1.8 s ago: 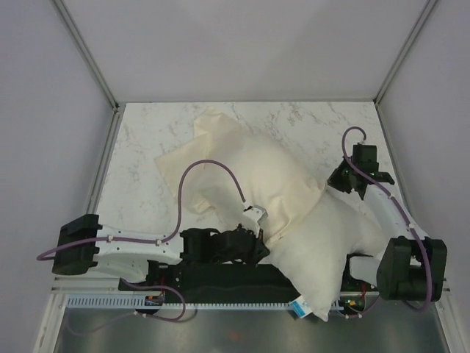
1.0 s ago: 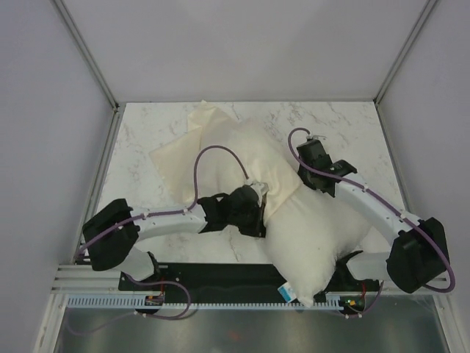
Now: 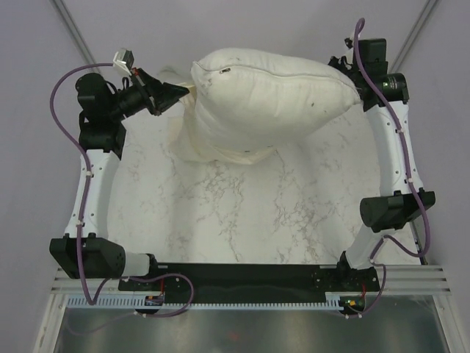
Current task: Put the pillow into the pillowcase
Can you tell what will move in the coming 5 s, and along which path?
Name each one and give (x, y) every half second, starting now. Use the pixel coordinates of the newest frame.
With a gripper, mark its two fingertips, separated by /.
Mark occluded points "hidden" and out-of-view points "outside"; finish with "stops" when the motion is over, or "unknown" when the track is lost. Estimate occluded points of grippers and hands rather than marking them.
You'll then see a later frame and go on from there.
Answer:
white pillow: (261, 104) (253, 103) (203, 138) (181, 152) (178, 149) (178, 150) (179, 152) (178, 152) (180, 153) (211, 180) (218, 191)
cream pillowcase: (239, 124) (234, 129) (228, 131) (226, 131) (224, 129) (225, 128) (226, 129) (222, 130) (227, 127) (234, 131) (236, 137)
robot's left gripper: (187, 90)/(187, 90) (173, 91)/(173, 91) (170, 113)/(170, 113) (169, 110)/(169, 110) (171, 119)/(171, 119) (166, 127)/(166, 127) (163, 132)/(163, 132) (138, 145)/(154, 134) (120, 167)/(137, 149) (139, 181)/(153, 165) (161, 206)/(172, 191)
robot's right gripper: (304, 92)/(304, 92) (312, 81)/(312, 81) (344, 62)/(344, 62) (260, 166)/(273, 168) (199, 200)/(217, 189) (163, 176)/(183, 167) (178, 169)/(180, 168) (184, 180)/(184, 180) (196, 170)/(196, 170) (246, 133)/(246, 133) (222, 186)/(222, 186)

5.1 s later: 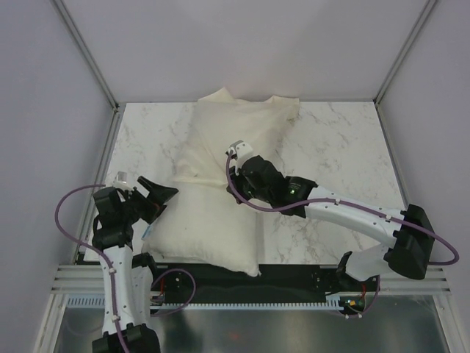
white pillow: (217, 193) (249, 185) (277, 193) (290, 197) (289, 196) (279, 186) (258, 163) (303, 168) (342, 175) (346, 176) (349, 178)
cream pillowcase: (236, 138) (252, 140) (313, 174) (342, 192) (339, 191) (328, 189) (299, 195) (294, 199) (293, 196) (289, 193) (288, 193)
robot's left gripper: (167, 206)/(177, 190) (220, 198)/(230, 191) (239, 154)/(256, 148) (182, 174)/(200, 163) (200, 206)/(214, 195) (222, 192)/(232, 184) (206, 104)/(217, 103) (350, 179)/(362, 188) (359, 177)/(379, 193) (264, 124)/(285, 132) (291, 140)/(313, 147)
robot's right gripper: (228, 188)/(228, 188) (246, 193)/(246, 193) (262, 194)/(262, 194) (257, 189)/(257, 189) (253, 186)/(253, 186) (239, 181)/(239, 181) (221, 128)/(221, 128) (342, 177)/(342, 177) (371, 196)/(371, 196) (376, 198)/(376, 198) (375, 198)/(375, 198)

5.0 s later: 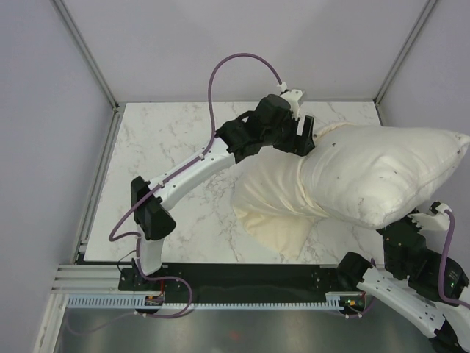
white pillow: (349, 178) (348, 177) (342, 166) (316, 134) (297, 145) (272, 141) (238, 149) (220, 150) (280, 134) (226, 141) (224, 126)
cream pillowcase: (288, 193) (287, 193) (281, 188) (298, 196) (251, 190) (256, 192) (229, 197) (214, 183) (277, 156) (223, 157) (221, 141)
robot's left gripper: (292, 140)/(313, 147) (302, 141)/(302, 141) (292, 131)/(292, 131) (265, 140)/(265, 140) (230, 115)/(230, 115) (210, 101)/(210, 101) (193, 123)/(193, 123) (174, 92)/(174, 92) (212, 100)/(212, 100) (164, 90)/(164, 90) (152, 73)/(152, 73)
robot's right gripper: (375, 198)/(375, 198) (375, 197)/(375, 197) (373, 180)/(373, 180) (374, 121)/(374, 121) (328, 136)/(328, 136) (346, 103)/(346, 103) (326, 59)/(326, 59) (297, 107)/(297, 107) (367, 54)/(367, 54) (291, 74)/(291, 74) (301, 61)/(301, 61)

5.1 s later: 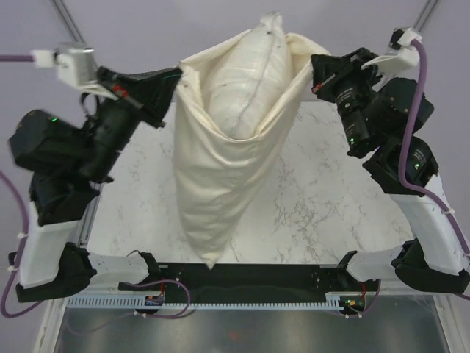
white pillow: (234, 121) (319, 114) (267, 197) (262, 206) (258, 205) (254, 202) (248, 188) (250, 170) stops
cream pillowcase: (231, 136) (322, 120) (281, 199) (270, 207) (266, 207) (261, 203) (256, 189) (258, 170) stops
robot's left gripper: (183, 67)/(183, 67) (219, 116)/(219, 116) (173, 195)/(198, 192) (168, 189)/(194, 184) (169, 180)/(188, 171) (169, 168)/(169, 168) (169, 159)/(169, 159) (165, 123)/(165, 123) (145, 138)/(164, 122) (150, 168)/(171, 161) (158, 183)/(180, 178)
robot's right gripper: (317, 52)/(317, 52) (308, 35)/(308, 35) (230, 180)/(230, 180) (219, 165)/(230, 158) (290, 144)/(314, 147) (342, 166)/(361, 179) (324, 160)/(325, 160) (329, 132)/(329, 132) (348, 131)/(367, 148) (357, 154)/(382, 165) (348, 170)/(372, 180)

